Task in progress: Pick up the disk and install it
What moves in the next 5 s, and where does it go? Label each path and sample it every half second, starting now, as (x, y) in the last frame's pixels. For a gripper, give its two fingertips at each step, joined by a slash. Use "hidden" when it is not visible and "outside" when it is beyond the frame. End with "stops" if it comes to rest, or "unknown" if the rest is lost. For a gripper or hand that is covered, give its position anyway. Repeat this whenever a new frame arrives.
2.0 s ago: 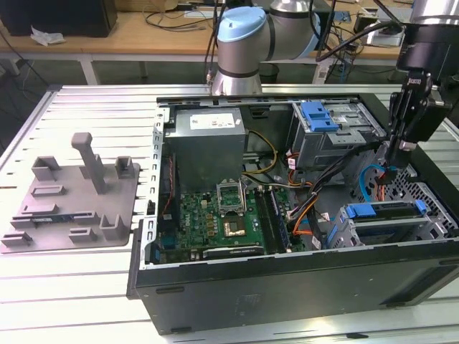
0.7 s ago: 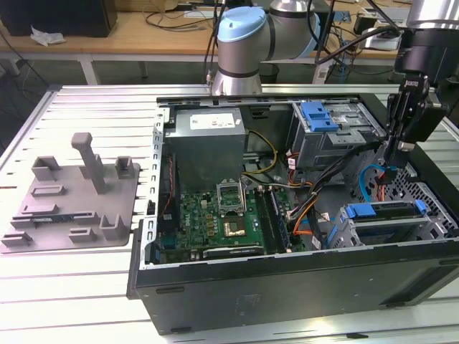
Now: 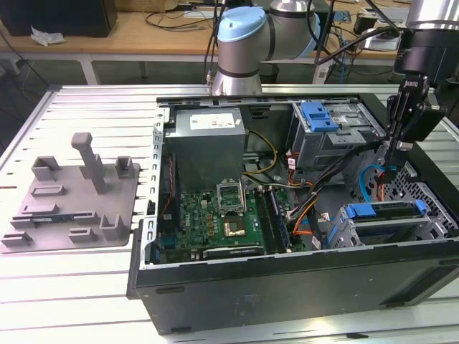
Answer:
black SATA power connector: (384, 178) (384, 177) (384, 175) (385, 175) (388, 175) (392, 176) (394, 179) (395, 181) (395, 182) stops
gripper: (393, 164)/(394, 165) (392, 164)/(393, 165) (394, 160)/(395, 161) (396, 159)/(398, 161) (400, 160)/(402, 161) (403, 161)/(405, 163) (406, 170)/(408, 171) (407, 174)/(409, 176) (407, 177)/(409, 179) (407, 179)/(409, 181) (406, 181)/(408, 183)

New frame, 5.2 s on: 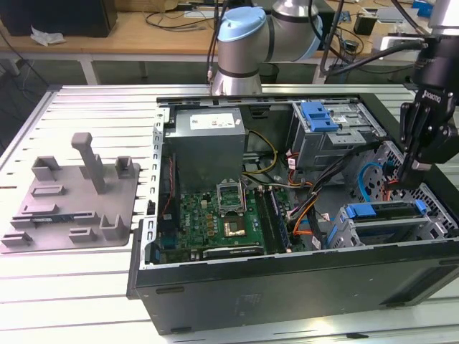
gripper: (406, 181)/(408, 183) (405, 184)/(407, 186) (405, 186)/(407, 189) (405, 186)/(406, 189) (406, 186)/(408, 189) (406, 188)/(409, 191) (407, 190)/(409, 193) stops

